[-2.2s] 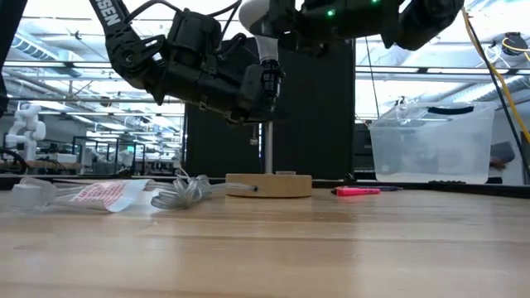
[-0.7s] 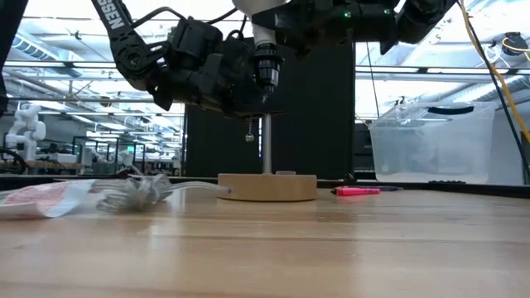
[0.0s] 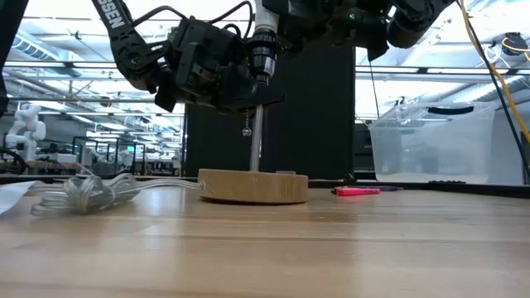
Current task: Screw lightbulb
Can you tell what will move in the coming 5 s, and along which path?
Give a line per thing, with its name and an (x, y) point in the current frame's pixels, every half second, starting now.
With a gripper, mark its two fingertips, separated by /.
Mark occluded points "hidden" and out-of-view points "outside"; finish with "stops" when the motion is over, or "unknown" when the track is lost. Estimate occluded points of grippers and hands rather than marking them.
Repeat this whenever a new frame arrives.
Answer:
table lamp with round wooden base: (257, 132) (249, 128) (252, 128) (263, 130) (265, 130) (265, 130) (267, 130) (272, 131) (281, 131) (288, 134) (291, 136)
white light bulb: (267, 2) (265, 2) (268, 2) (268, 2) (272, 2) (274, 2) (277, 2) (281, 2) (286, 2) (290, 7) (290, 12)
bundled clear power cord with plug and tag: (62, 197) (45, 197) (46, 197) (58, 196) (60, 196) (60, 196) (61, 197) (67, 197) (81, 198) (112, 198) (132, 198)
robot's left gripper: (275, 102)/(273, 100) (270, 102)/(267, 100) (271, 104)/(268, 103) (283, 107)/(281, 106) (284, 108)/(281, 106) (284, 108)/(281, 106) (288, 109)/(285, 107) (295, 111)/(293, 110) (301, 114)/(299, 113) (308, 123)/(308, 122) (306, 125)/(306, 124)
robot's right gripper: outside/(255, 9) outside outside outside outside outside/(282, 2) (347, 23)/(339, 40) (367, 78)/(365, 95) (315, 44)/(324, 55) (306, 11)/(320, 26) (294, 23)/(317, 40)

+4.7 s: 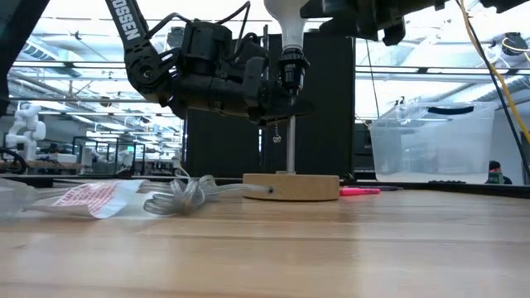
table lamp with round wooden base: (291, 136) (291, 137) (291, 138) (291, 138) (290, 138) (288, 137) (279, 134) (266, 132) (253, 127) stops
white light bulb: (291, 10) (290, 13) (289, 17) (288, 18) (286, 17) (281, 12) (277, 3) (276, 2) (262, 2) (263, 2) (268, 2)
bundled clear power cord with plug and tag: (124, 198) (135, 198) (146, 198) (151, 198) (150, 198) (137, 200) (98, 203) (68, 203) (37, 203) (29, 204) (29, 204)
robot's left gripper: (307, 124)/(308, 123) (304, 126)/(305, 125) (303, 126)/(304, 126) (303, 126)/(304, 126) (304, 126)/(305, 125) (307, 123)/(307, 122) (298, 112)/(297, 110) (284, 97)/(281, 96) (271, 94)/(267, 92) (268, 91)/(264, 89) (280, 97)/(277, 96)
robot's right gripper: (302, 14)/(320, 29) (292, 27)/(316, 42) (277, 34)/(297, 49) (273, 34)/(289, 49) (276, 37)/(284, 44) (272, 34)/(279, 41) (265, 19)/(269, 29) outside/(264, 11) outside outside outside

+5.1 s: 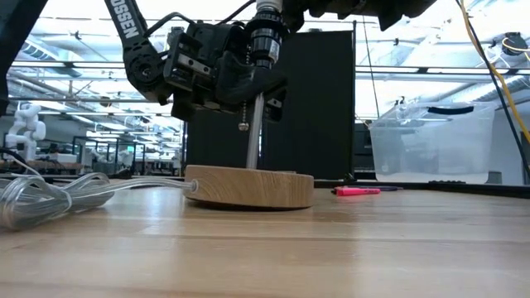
table lamp with round wooden base: (254, 127) (266, 128) (281, 132) (287, 133) (291, 136) (291, 137) (291, 137) (291, 137) (290, 136) (284, 133) (270, 129)
white light bulb: (269, 2) (277, 2) (288, 2) (292, 3) (295, 8) (292, 15) (289, 14) (286, 13) (284, 9) (283, 3) (280, 2)
bundled clear power cord with plug and tag: (29, 204) (46, 206) (83, 207) (108, 207) (163, 207) (215, 208) (217, 208) (218, 208) (200, 213) (144, 224) (92, 230)
robot's left gripper: (281, 98)/(278, 96) (290, 104)/(288, 102) (303, 114)/(301, 113) (308, 112)/(307, 111) (311, 117)/(311, 116) (307, 119)/(308, 118) (306, 119)/(308, 118) (307, 119)/(308, 118) (312, 116)/(312, 116) (306, 106)/(305, 105) (290, 92)/(288, 90)
robot's right gripper: outside outside/(277, 16) (347, 33)/(346, 43) (355, 36)/(359, 48) (318, 30)/(328, 48) (284, 32)/(302, 45) (275, 36)/(294, 48) (274, 37)/(284, 43) (271, 32)/(280, 38) (267, 18)/(271, 27) outside/(264, 9)

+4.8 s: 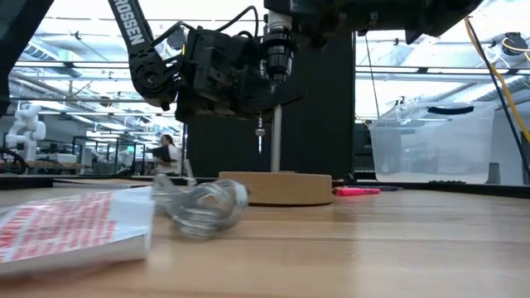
table lamp with round wooden base: (276, 132) (262, 125) (261, 121) (262, 122) (266, 125) (275, 128) (281, 130) (288, 132) (291, 136) (287, 138) (287, 138)
white light bulb: (281, 2) (279, 2) (272, 0) (276, 0) (279, 0) (283, 1) (287, 2) (293, 2) (296, 12) (291, 22) (291, 22)
bundled clear power cord with plug and tag: (95, 229) (87, 232) (81, 233) (77, 234) (78, 234) (87, 231) (97, 229) (128, 226) (255, 215) (346, 208) (348, 208)
robot's left gripper: (297, 97)/(295, 96) (284, 85)/(281, 84) (282, 82)/(278, 81) (278, 80)/(275, 78) (297, 91)/(294, 90) (304, 99)/(302, 98) (304, 100)/(303, 99) (312, 107)/(311, 106) (309, 119)/(310, 119) (301, 123)/(302, 123) (301, 124)/(302, 123)
robot's right gripper: (265, 4)/(265, 15) outside outside outside outside outside outside (331, 26)/(321, 44) (318, 51)/(323, 65) (293, 41)/(307, 55) (285, 27)/(299, 44)

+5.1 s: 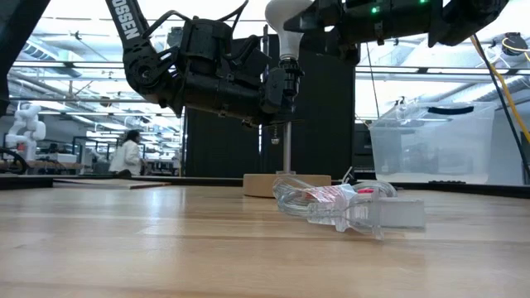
table lamp with round wooden base: (287, 138) (287, 138) (287, 138) (287, 138) (286, 137) (285, 136) (283, 134) (281, 133) (278, 131) (275, 130) (272, 129)
white light bulb: (291, 22) (288, 22) (285, 22) (283, 22) (282, 18) (283, 11) (284, 4) stops
bundled clear power cord with plug and tag: (349, 208) (349, 208) (349, 208) (349, 208) (355, 212) (366, 219) (378, 226) (385, 233) (388, 237) stops
robot's left gripper: (301, 124)/(302, 123) (301, 124)/(302, 123) (302, 123)/(303, 123) (304, 124)/(305, 124) (308, 121)/(309, 120) (308, 119)/(307, 118) (304, 111)/(304, 110) (303, 109)/(302, 108) (299, 105)/(298, 104) (300, 107)/(299, 106) (295, 103)/(293, 101)
robot's right gripper: (284, 26)/(298, 43) (277, 22)/(288, 41) (275, 28)/(284, 41) (275, 35)/(281, 45) (273, 34)/(277, 42) (276, 28)/(279, 36) (277, 16)/(276, 26) (280, 1)/(275, 12) outside/(274, 6) outside/(275, 6) outside/(274, 0)

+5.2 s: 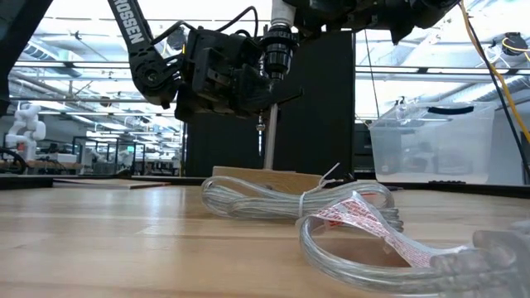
table lamp with round wooden base: (271, 128) (268, 127) (272, 105) (277, 114) (281, 123) (280, 130) stops
white light bulb: (283, 2) (285, 2) (283, 0) (284, 1) (285, 2) (291, 3) (292, 8) (294, 13) (293, 14) (283, 8) (277, 4)
bundled clear power cord with plug and tag: (389, 240) (388, 241) (381, 233) (384, 235) (386, 236) (380, 233) (370, 221) (359, 209) (364, 209) (387, 217) (402, 222)
robot's left gripper: (293, 102)/(292, 101) (292, 100)/(290, 99) (309, 114)/(302, 106) (307, 112)/(304, 109) (304, 119)/(303, 118) (303, 127)/(303, 126) (305, 133)/(305, 132) (302, 137)/(303, 137) (301, 137)/(302, 137) (305, 133)/(306, 132) (305, 131)/(304, 130)
robot's right gripper: outside outside outside outside outside/(273, 2) outside/(272, 5) (274, 19)/(273, 35) (276, 30)/(287, 41) (280, 23)/(293, 33) (276, 20)/(283, 28) (271, 11)/(275, 20)

